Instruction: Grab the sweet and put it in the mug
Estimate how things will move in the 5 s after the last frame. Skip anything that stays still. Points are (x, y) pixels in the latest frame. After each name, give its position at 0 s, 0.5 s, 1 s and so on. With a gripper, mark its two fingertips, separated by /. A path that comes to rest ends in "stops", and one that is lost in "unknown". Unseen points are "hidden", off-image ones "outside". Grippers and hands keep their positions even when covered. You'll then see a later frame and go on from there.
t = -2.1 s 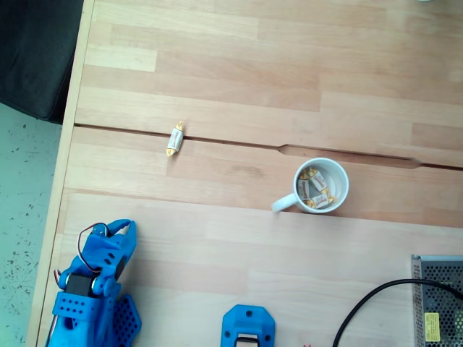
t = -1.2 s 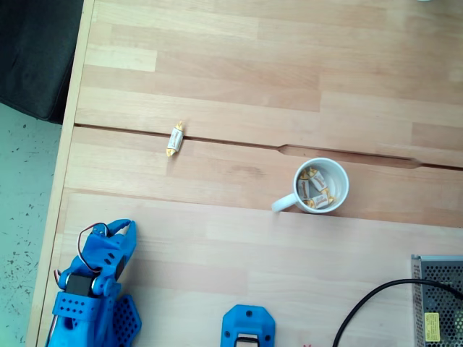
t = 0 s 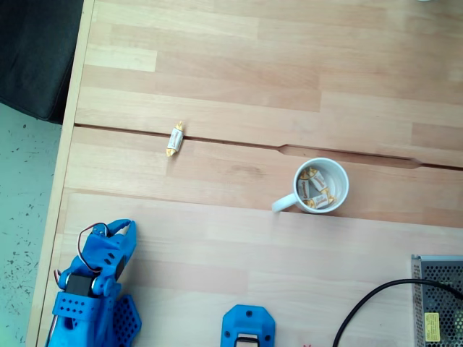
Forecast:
gripper: (133, 222)/(133, 222) (133, 222)/(133, 222) (131, 215)/(131, 214) (113, 183)/(113, 183) (126, 165)/(126, 165) (163, 169)/(163, 169) (181, 145)/(181, 145) (183, 145)/(168, 136) (180, 136)/(163, 127) (181, 142)/(164, 133) (181, 141)/(166, 133)

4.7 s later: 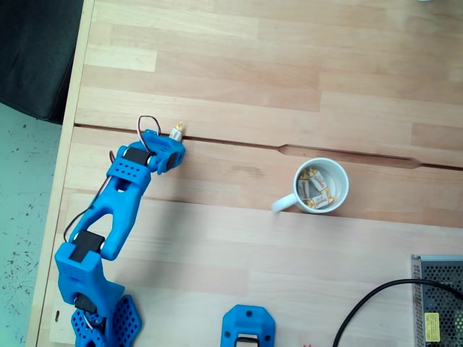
white and gold wrapped sweet: (174, 139) (174, 139) (175, 118) (204, 109) (273, 166) (315, 215) (321, 206) (327, 194) (330, 192) stops
gripper: (181, 142)/(164, 134) (181, 141)/(175, 138) (182, 133)/(178, 131) (196, 86)/(191, 82) (296, 171)/(293, 165) (327, 223)/(326, 218) (329, 207)/(327, 201) (338, 193)/(336, 188) (340, 192)/(338, 187) stops

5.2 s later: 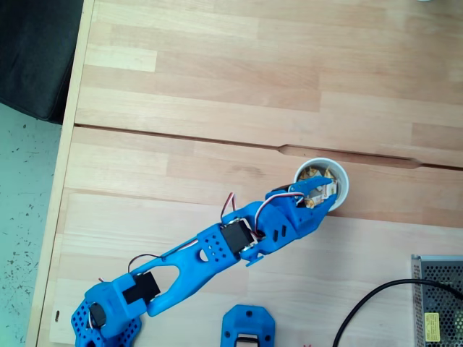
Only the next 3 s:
gripper: (341, 192)/(338, 184) (341, 192)/(338, 185) (292, 186)/(292, 185) (201, 173)/(201, 172) (150, 218)/(150, 218) (132, 210)/(132, 210) (127, 234)/(127, 234)

